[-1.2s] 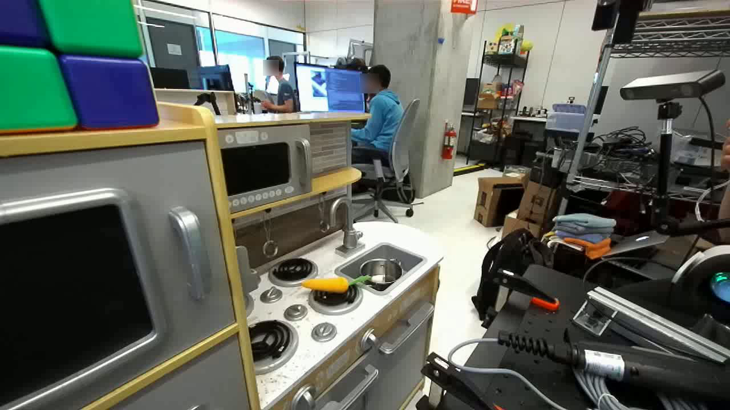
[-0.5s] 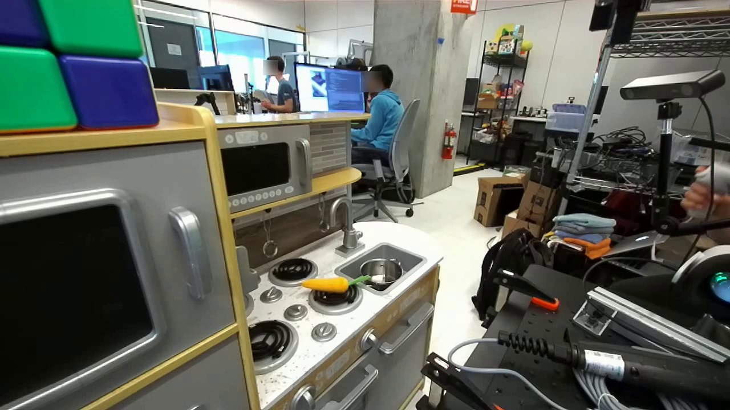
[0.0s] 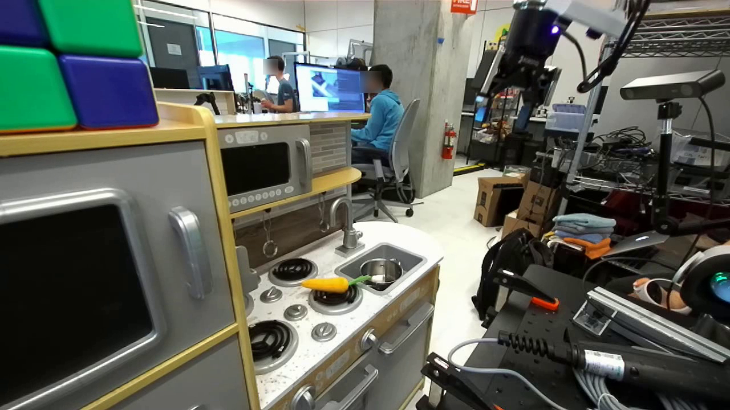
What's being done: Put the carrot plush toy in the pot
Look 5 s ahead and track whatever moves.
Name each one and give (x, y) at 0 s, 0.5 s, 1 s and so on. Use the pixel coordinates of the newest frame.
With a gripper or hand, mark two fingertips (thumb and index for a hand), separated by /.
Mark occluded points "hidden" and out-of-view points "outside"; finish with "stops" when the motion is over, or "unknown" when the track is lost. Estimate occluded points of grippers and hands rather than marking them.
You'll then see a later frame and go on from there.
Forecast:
white VR controller: (652, 292) (689, 219) (720, 159) (722, 184) (724, 208) (722, 208) (707, 189) (687, 192) (685, 215) (644, 267) hidden
operator's hand: (648, 281)/(636, 289) (683, 217)/(670, 231) (713, 164)/(699, 182) (716, 184)/(701, 196) (718, 204)/(704, 211) (714, 200)/(701, 210) (700, 180)/(685, 196) (687, 188)/(669, 199) (675, 219)/(660, 225) (629, 258)/(612, 266) outside
gripper: (520, 127)/(484, 122) (476, 185)/(439, 184) (486, 189)/(453, 194) (501, 185)/(483, 196) (498, 185)/(486, 197) (454, 207)/(441, 221) (435, 229)/(422, 247) (422, 231)/(420, 251) (410, 235)/(411, 256) (399, 239)/(398, 260) (354, 250)/(344, 273)

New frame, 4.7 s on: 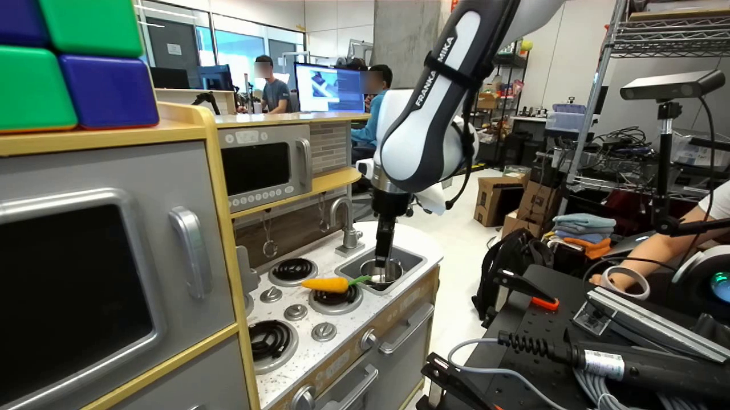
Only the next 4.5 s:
orange carrot plush toy: (332, 285) (332, 285) (332, 285) (332, 285) (332, 285) (346, 272) (360, 260) (379, 260) stops
white VR controller: (624, 282) hidden hidden hidden (613, 251) (636, 245) (660, 239) (673, 232) (676, 220) (680, 212)
operator's hand: (611, 273)/(592, 279) outside outside outside (608, 249)/(590, 262) (631, 245)/(614, 255) (654, 241)/(637, 248) (663, 235)/(647, 239) (662, 225)/(647, 229) (664, 219)/(650, 224)
gripper: (384, 243)/(381, 266) (346, 253)/(334, 276) (343, 261)/(329, 284) (340, 260)/(335, 284) (341, 272)/(339, 296) (340, 285)/(339, 297) (344, 263)/(343, 266) (391, 265)/(390, 267) (385, 268)/(383, 270) (387, 256)/(372, 265)

